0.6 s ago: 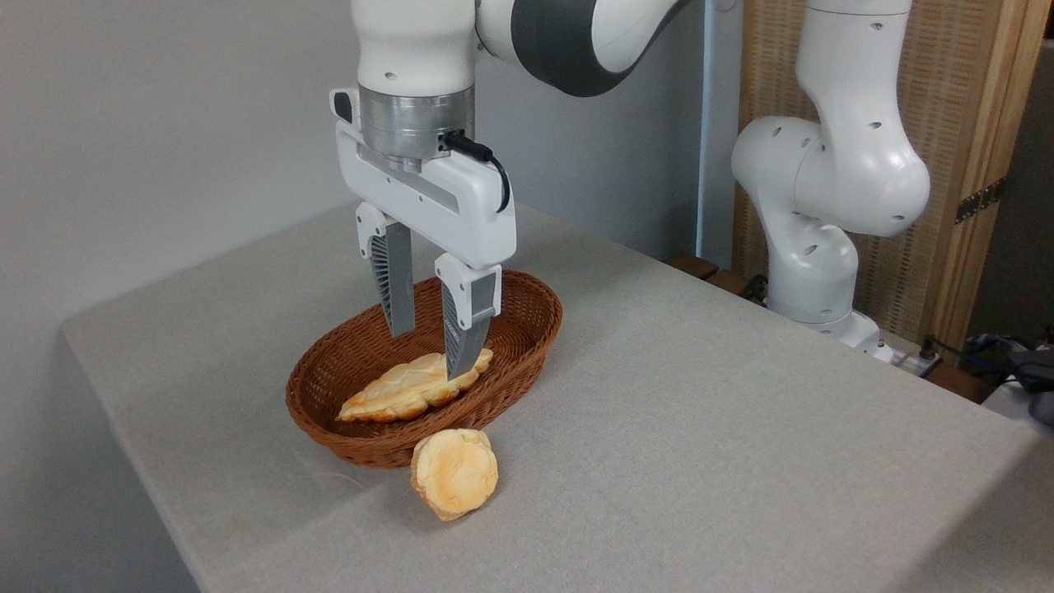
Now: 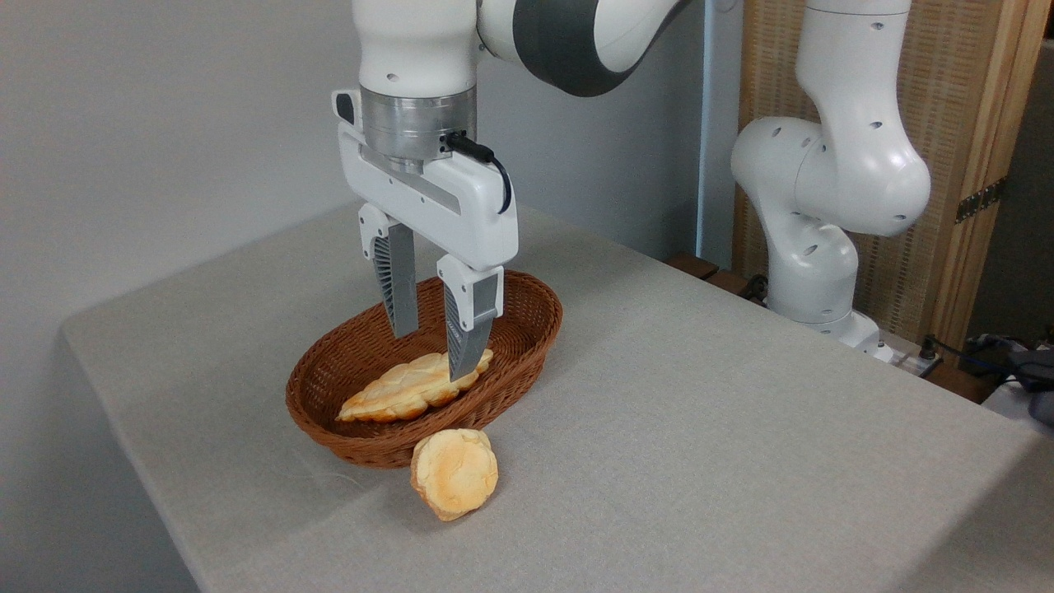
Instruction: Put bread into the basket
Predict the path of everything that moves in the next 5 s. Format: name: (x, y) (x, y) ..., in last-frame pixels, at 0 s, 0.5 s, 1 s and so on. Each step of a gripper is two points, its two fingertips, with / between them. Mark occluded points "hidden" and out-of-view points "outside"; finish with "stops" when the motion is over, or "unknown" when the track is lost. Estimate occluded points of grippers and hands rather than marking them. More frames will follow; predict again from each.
round bread roll: (455, 473) (455, 473) (455, 473) (455, 473) (455, 473) (457, 473) (461, 471) (463, 471) (466, 476) (470, 482) (463, 447)
robot gripper: (456, 381)/(407, 336) (458, 406)/(435, 356) (459, 431)/(464, 376) (461, 456)/(492, 395) (447, 491)/(499, 431) (438, 512)/(503, 455) (439, 521)/(506, 468) (444, 518)/(502, 473) (456, 512)/(500, 478) (473, 508)/(502, 483) (469, 474)/(498, 450)

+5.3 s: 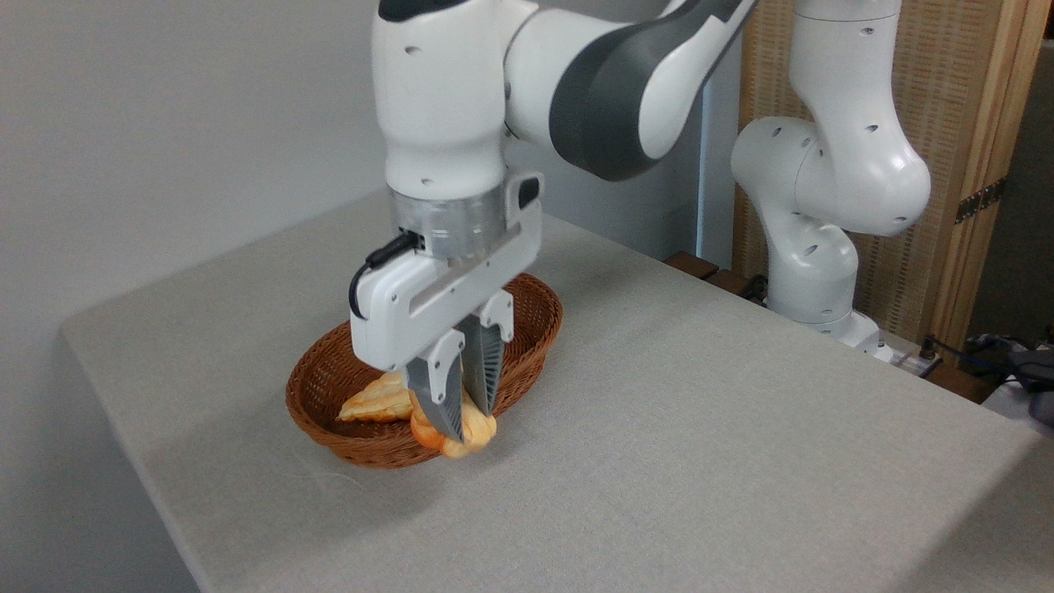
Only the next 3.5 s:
round bread roll: (451, 417) (410, 369) (395, 350) (380, 332) (355, 352) (343, 371) stops
robot gripper: (458, 441)/(487, 415) (420, 390)/(443, 364) (414, 368)/(420, 346) (408, 346)/(398, 327) (410, 341)/(383, 312) (415, 347)/(378, 307) (419, 357)/(376, 314) (422, 367)/(376, 322)

